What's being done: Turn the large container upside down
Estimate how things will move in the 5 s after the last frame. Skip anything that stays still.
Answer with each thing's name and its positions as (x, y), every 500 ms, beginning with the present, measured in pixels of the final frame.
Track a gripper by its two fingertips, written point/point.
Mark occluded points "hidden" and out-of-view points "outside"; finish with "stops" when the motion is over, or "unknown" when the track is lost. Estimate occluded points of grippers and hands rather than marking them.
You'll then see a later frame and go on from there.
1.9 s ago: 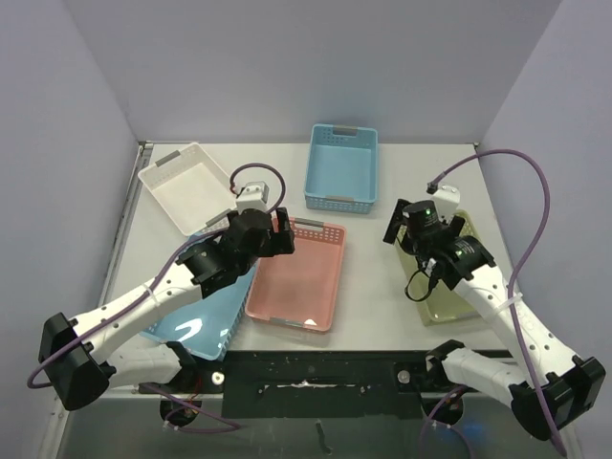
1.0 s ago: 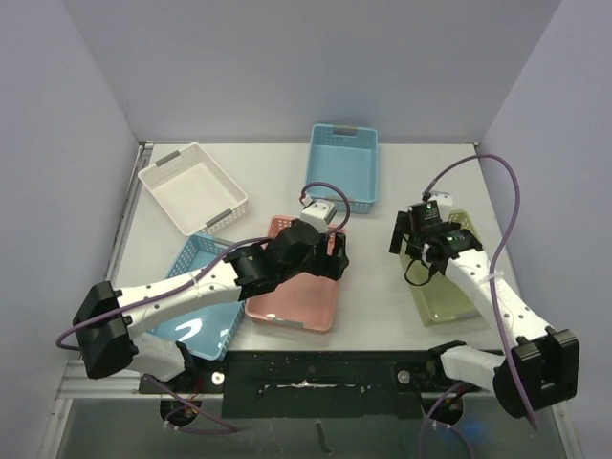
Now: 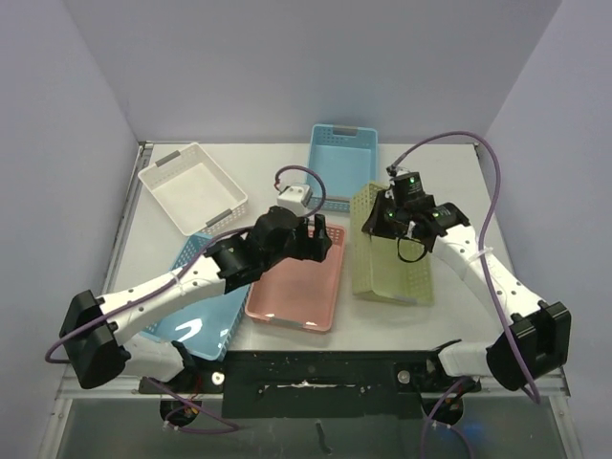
green perforated basket: (391, 247) (372, 251) (376, 256) (396, 260) (415, 261) (425, 267) (427, 272) (427, 272) (446, 264) (459, 260) (461, 259)
robot's left gripper: (306, 235)/(330, 241) (281, 216)/(305, 219) (290, 226)/(313, 231) (297, 232)/(319, 237) (310, 235)/(331, 242) (324, 243)/(345, 251) (317, 238)/(338, 245) (281, 228)/(305, 230) (275, 236)/(300, 238) (298, 258)/(324, 265) (326, 277)/(350, 285)
robot's right gripper: (365, 229)/(366, 229) (359, 225)/(359, 225) (384, 231)/(386, 234) (409, 239)/(417, 254) (423, 237)/(433, 254) (469, 248)/(481, 272) (457, 232)/(479, 254) (354, 264)/(383, 270) (377, 251)/(407, 263) (383, 246)/(413, 257) (396, 242)/(427, 256)

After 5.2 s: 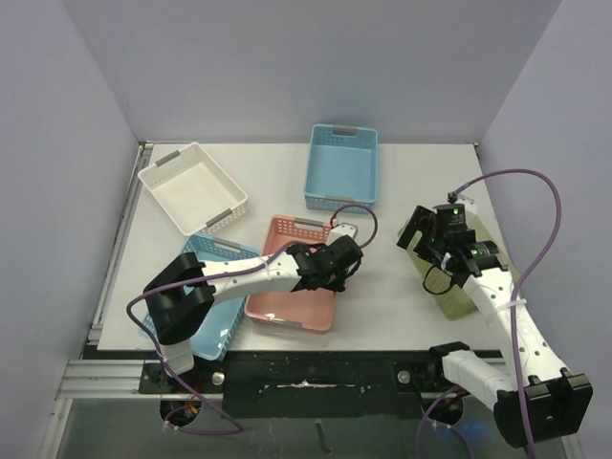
pink perforated basket: (296, 273) (338, 271) (366, 269) (369, 285) (383, 305) (374, 313) (374, 313) (371, 312) (340, 288) (297, 271) (281, 269)
robot's left gripper: (337, 281)/(341, 282) (374, 274)/(374, 274) (371, 264)/(371, 264) (348, 262)/(351, 257) (303, 253)/(312, 249) (317, 252)/(331, 252) (265, 233)/(284, 231) (258, 245)/(276, 243) (245, 228)/(265, 225) (208, 189)/(231, 185) (214, 197)/(236, 193)
robot's right gripper: (403, 240)/(434, 256) (437, 211)/(471, 230) (452, 200)/(487, 220) (448, 216)/(484, 235) (423, 226)/(456, 242) (396, 244)/(424, 261) (340, 258)/(369, 274) (338, 273)/(345, 277) (317, 262)/(317, 263) (265, 234)/(266, 235) (285, 239)/(285, 240)

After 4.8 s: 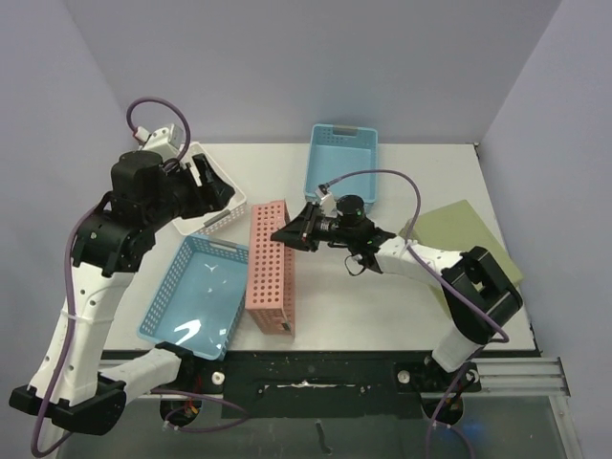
green perforated basket: (461, 259) (461, 259) (461, 259) (461, 259) (461, 259) (460, 258) (452, 239) (452, 238) (449, 225) (445, 210) (442, 193)
pink perforated basket: (271, 268) (299, 270) (317, 278) (318, 279) (318, 279) (318, 279) (318, 279) (318, 279) (318, 279) (324, 279) (337, 278)
robot's left gripper: (210, 194)/(232, 189) (219, 200)/(241, 196) (236, 218)/(255, 214) (278, 254)/(296, 253) (286, 260)/(304, 259) (293, 268)/(311, 267) (295, 269)/(313, 269) (292, 267)/(311, 266) (276, 246)/(296, 244) (276, 258)/(296, 257) (295, 272)/(314, 271)
robot's right gripper: (272, 237)/(272, 238) (316, 242)/(317, 244) (353, 247)/(367, 256) (390, 265)/(414, 275) (430, 266)/(459, 291) (462, 274)/(480, 305) (436, 215)/(449, 241) (438, 207)/(456, 232) (443, 261)/(461, 290) (424, 201)/(438, 225) (438, 196)/(458, 219)

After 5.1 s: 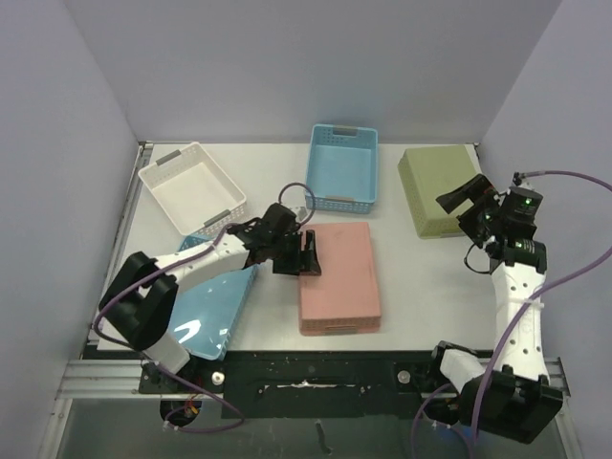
green perforated basket: (442, 191) (452, 189) (453, 188) (454, 188) (454, 188) (455, 187) (457, 185) stops
pink perforated basket: (338, 278) (415, 264) (421, 263) (425, 270) (438, 287) (447, 291) (466, 287) (476, 285) stops
deep blue perforated basket: (341, 168) (341, 168) (341, 168) (341, 168) (341, 168) (341, 168) (341, 168) (341, 168) (342, 169) (343, 182) (344, 213)
robot's left gripper: (302, 273)/(321, 272) (386, 263)/(401, 267) (325, 234)/(340, 236) (279, 223)/(297, 220) (280, 228)/(297, 226) (282, 229)/(299, 227) (280, 229)/(297, 227) (287, 190)/(307, 190) (303, 174)/(318, 175) (306, 189)/(306, 189) (303, 226)/(303, 226)
robot's right gripper: (439, 199)/(459, 222) (445, 212)/(469, 237) (378, 225)/(406, 239) (352, 205)/(380, 216) (357, 229)/(385, 239) (337, 250)/(368, 256) (387, 262)/(417, 276) (380, 253)/(410, 267) (385, 251)/(416, 265) (387, 252)/(418, 267) (384, 246)/(414, 262)

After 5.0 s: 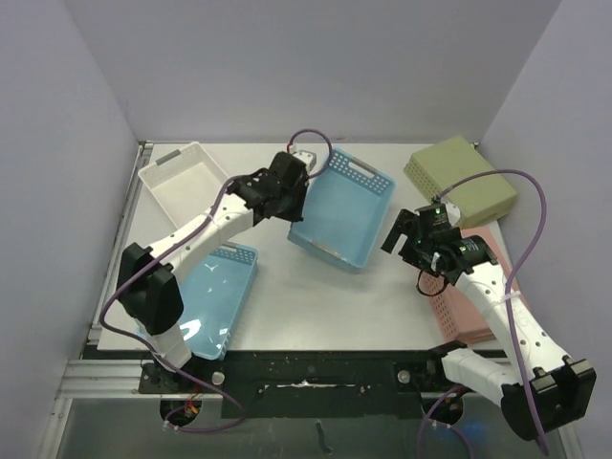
deep blue perforated basket: (342, 209) (359, 253) (363, 265) (351, 257) (293, 232) (304, 239) (334, 244) (366, 249) (373, 250) (374, 250) (366, 202)
shallower blue perforated basket: (199, 296) (199, 296) (199, 296) (199, 296) (199, 296) (199, 296) (199, 296) (199, 296) (199, 296) (233, 281) (267, 256)
robot's left gripper: (301, 215)/(301, 215) (313, 275)/(329, 277) (240, 231)/(259, 226) (229, 244)/(249, 240) (206, 246)/(227, 241) (200, 234)/(222, 228) (216, 236)/(239, 232) (226, 266)/(252, 264) (237, 301)/(259, 301) (271, 283)/(272, 283) (293, 248)/(293, 248)
robot's right gripper: (385, 247)/(415, 263) (365, 246)/(396, 260) (316, 245)/(348, 254) (321, 250)/(322, 250) (270, 219)/(271, 220) (311, 220)/(311, 221) (359, 225)/(363, 238) (392, 222)/(417, 238) (371, 271)/(404, 280) (368, 294)/(399, 307) (367, 213)/(390, 231)

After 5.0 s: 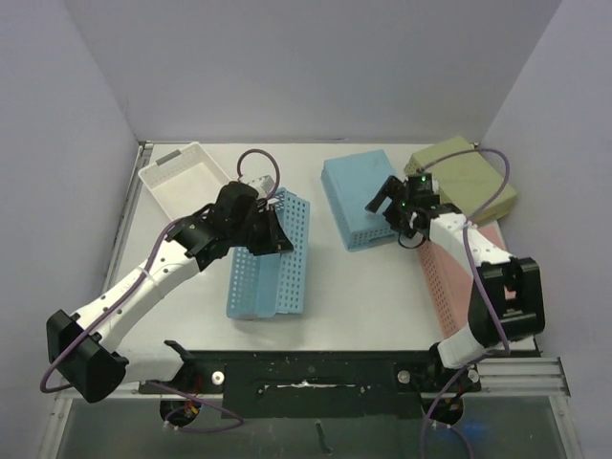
deep blue perforated basket: (365, 200) (364, 184) stops
shallower blue perforated basket: (269, 254) (329, 246) (355, 271) (346, 281) (335, 270) (327, 275) stops
white perforated basket: (192, 191) (192, 191) (192, 191) (192, 191) (192, 191) (192, 191) (192, 191) (192, 191) (247, 223) (249, 224) (249, 212)
robot's left gripper: (293, 248)/(293, 248) (332, 234)/(332, 234) (360, 254)/(360, 254) (341, 266)/(342, 261) (310, 248)/(316, 244) (272, 269)/(282, 267) (253, 201)/(269, 199) (217, 208)/(232, 202) (266, 240)/(282, 239) (269, 218)/(285, 215) (287, 218)/(287, 218)
robot's right gripper: (366, 208)/(390, 226) (387, 188)/(413, 203) (430, 195)/(458, 215) (427, 209)/(456, 228) (426, 217)/(455, 236) (426, 217)/(456, 236) (425, 221)/(455, 239) (422, 232)/(452, 250) (421, 236)/(451, 254) (419, 235)/(448, 253) (419, 243)/(448, 262)

